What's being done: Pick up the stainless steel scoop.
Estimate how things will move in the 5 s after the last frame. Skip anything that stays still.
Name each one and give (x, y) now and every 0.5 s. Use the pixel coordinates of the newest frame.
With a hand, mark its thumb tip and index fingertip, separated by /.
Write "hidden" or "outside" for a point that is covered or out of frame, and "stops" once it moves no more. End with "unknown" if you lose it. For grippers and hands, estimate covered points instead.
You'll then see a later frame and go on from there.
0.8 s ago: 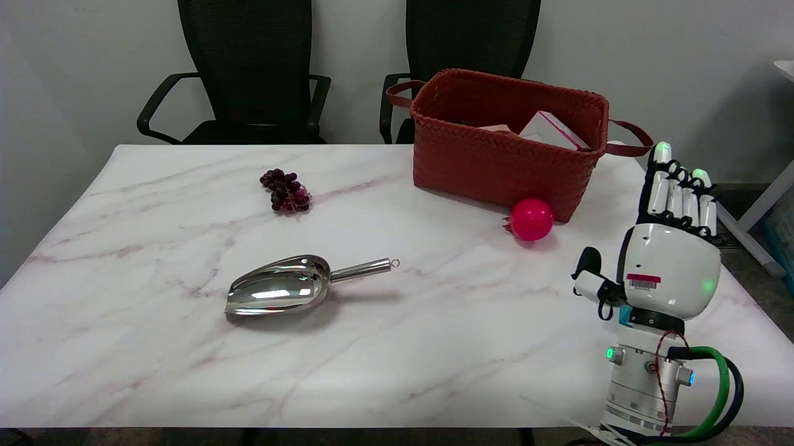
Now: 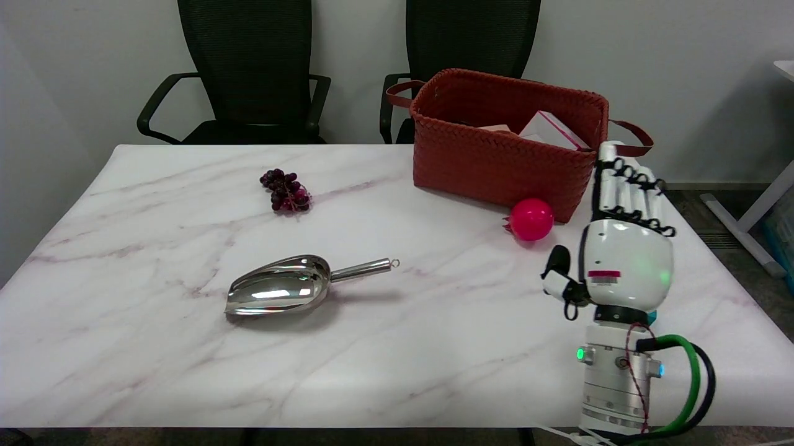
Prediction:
five-fingered robot hand: (560, 249)/(608, 146) (476, 269)/(499, 162) (424, 281)/(426, 168) (392, 285)/(376, 183) (387, 283)/(364, 187) (380, 288)/(359, 196) (364, 295)/(352, 206) (352, 300)/(345, 214) (349, 304)/(342, 221) (355, 303)/(348, 225) (357, 302)/(350, 230)

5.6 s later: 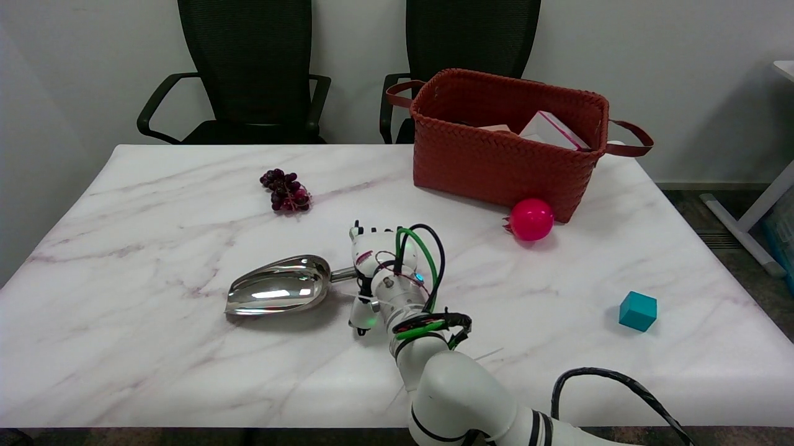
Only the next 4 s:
stainless steel scoop: (299, 284) (299, 284) (299, 284) (299, 278) (300, 271) (294, 264) (295, 254) (307, 224) (318, 193)
five-fingered robot hand: (359, 301)/(354, 237) (358, 297)/(354, 247) (356, 293)/(355, 257) (355, 284)/(353, 259) (354, 278)/(351, 255) (351, 271)/(349, 248) (355, 264)/(351, 239) (368, 241)/(368, 212) (382, 218)/(385, 185)

